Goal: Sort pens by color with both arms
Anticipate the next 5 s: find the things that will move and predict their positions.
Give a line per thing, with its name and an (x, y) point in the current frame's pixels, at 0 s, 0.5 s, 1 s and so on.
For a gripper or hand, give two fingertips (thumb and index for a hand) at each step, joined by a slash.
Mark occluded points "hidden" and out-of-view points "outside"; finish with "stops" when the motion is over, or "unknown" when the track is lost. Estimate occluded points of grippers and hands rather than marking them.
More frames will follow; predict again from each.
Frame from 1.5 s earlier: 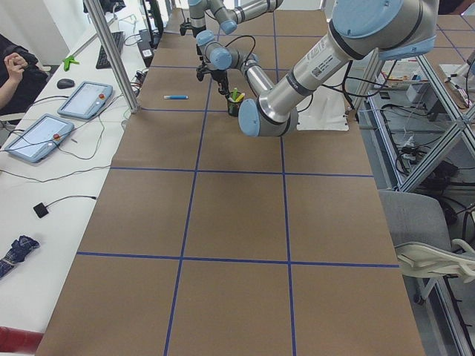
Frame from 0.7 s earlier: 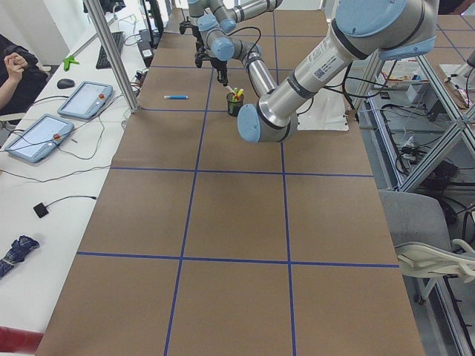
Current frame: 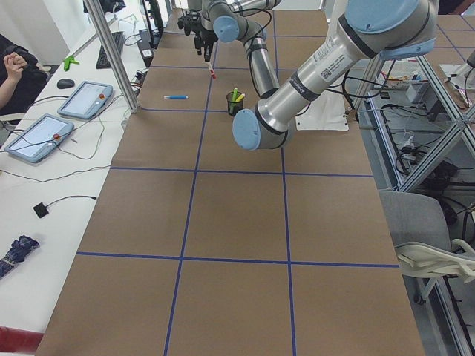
red and white marker: (212, 69) (190, 71) (168, 72) (165, 78) (168, 85) (171, 92) (172, 96) (174, 99) (177, 102) (180, 105) (180, 105)
hand on the left: (10, 59)/(17, 56) (6, 61)/(12, 58) (3, 63)/(6, 61) (5, 63)/(6, 59) (9, 63)/(7, 55) (13, 62)/(9, 51) (8, 59)/(15, 56) outside outside outside outside
hand on the right: (14, 54)/(6, 59) (11, 54)/(4, 59) (8, 55)/(2, 60) (9, 57)/(5, 64) (11, 59)/(11, 68) (13, 61)/(16, 73) (8, 52)/(4, 58) outside outside outside outside
robot's left gripper: (207, 62)/(208, 59) (180, 52)/(180, 49) (167, 68)/(168, 64) (166, 85)/(166, 82) (173, 88)/(173, 85) (176, 91)/(176, 88) (176, 97)/(176, 94) (177, 95)/(177, 92) (179, 94)/(178, 83) (177, 82)/(179, 68) (167, 94)/(169, 81)

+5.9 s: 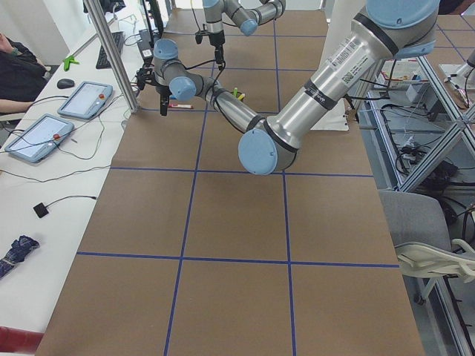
green highlighter: (234, 100) (234, 100) (234, 100) (234, 100) (234, 100) (234, 100) (234, 100) (232, 98) (226, 89) (221, 81) (212, 74)
robot's right gripper: (222, 71)/(222, 64) (229, 83)/(232, 77) (231, 87)/(235, 81) (233, 89)/(237, 83) (236, 91)/(238, 87) (237, 91)/(238, 89) (236, 94)/(237, 92) (236, 93)/(237, 92) (234, 90)/(234, 89) (229, 79)/(229, 79) (213, 65)/(214, 64)

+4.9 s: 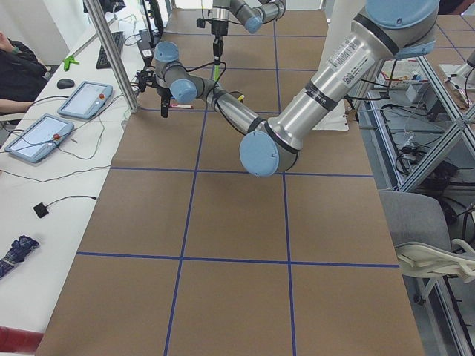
green highlighter: (216, 73) (194, 76) (173, 78) (169, 87) (171, 97) (171, 102) (172, 106) (173, 109) (174, 113) stops
robot's left gripper: (165, 117)/(167, 101) (163, 120)/(165, 104) (157, 132)/(160, 116) (158, 142)/(161, 125) (157, 151)/(160, 134) (156, 155)/(159, 138) (156, 155)/(159, 138) (155, 147)/(159, 129) (171, 128)/(173, 111) (197, 101)/(199, 88) (218, 86)/(220, 75)
robot's right gripper: (217, 66)/(218, 66) (191, 63)/(192, 62) (175, 75)/(176, 73) (172, 89)/(173, 87) (173, 98)/(174, 95) (175, 102)/(176, 100) (176, 106)/(177, 100) (171, 95)/(173, 86) (166, 68)/(169, 63) (168, 51)/(173, 47) (174, 50)/(180, 46)

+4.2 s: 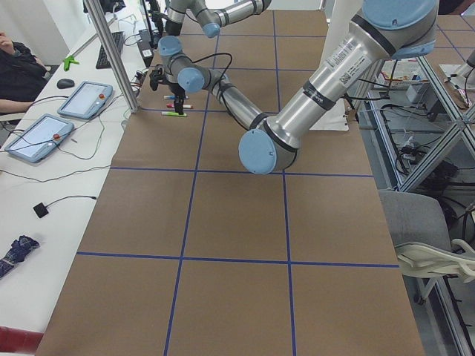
robot's left gripper: (182, 114)/(184, 98) (207, 94)/(209, 81) (226, 89)/(228, 79) (235, 97)/(237, 88) (237, 100)/(240, 93) (240, 101)/(242, 95) stops
robot's right gripper: (165, 59)/(169, 54) (171, 50)/(177, 46) (175, 51)/(181, 46) stops

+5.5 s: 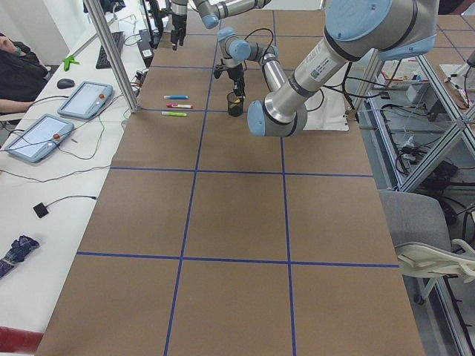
yellow highlighter: (237, 102) (235, 104) (233, 101) (234, 95) (236, 87) (217, 83) (199, 89) (182, 100) (166, 111) (170, 119) hidden
robot's left gripper: (242, 102)/(244, 98) (242, 101)/(243, 99) (240, 97)/(241, 95) (245, 92)/(245, 90) (248, 82)/(248, 80) (231, 78)/(231, 75) (200, 89)/(201, 87) (179, 102)/(180, 99) (175, 113)/(176, 110) (178, 116)/(178, 113) (179, 119)/(181, 108)

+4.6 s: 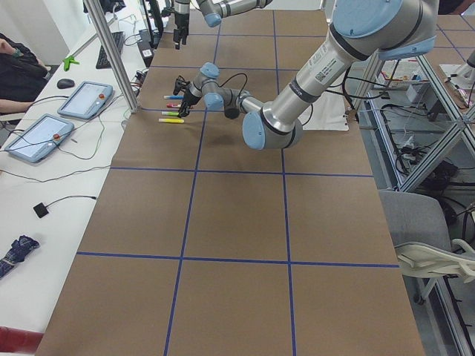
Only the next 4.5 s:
robot's left gripper: (179, 117)/(180, 113) (177, 118)/(179, 106) (159, 133)/(166, 120) (153, 156)/(166, 142) (165, 189)/(180, 173) (169, 215)/(183, 196) (180, 248)/(190, 224) (188, 267)/(196, 239) (188, 265)/(193, 237) (195, 269)/(198, 240)
robot's right gripper: (178, 50)/(184, 46) (177, 47)/(182, 43) (182, 42)/(186, 37) (195, 29)/(197, 23) (207, 18)/(211, 11) (220, 6)/outside (233, 3)/outside (237, 3)/outside stops

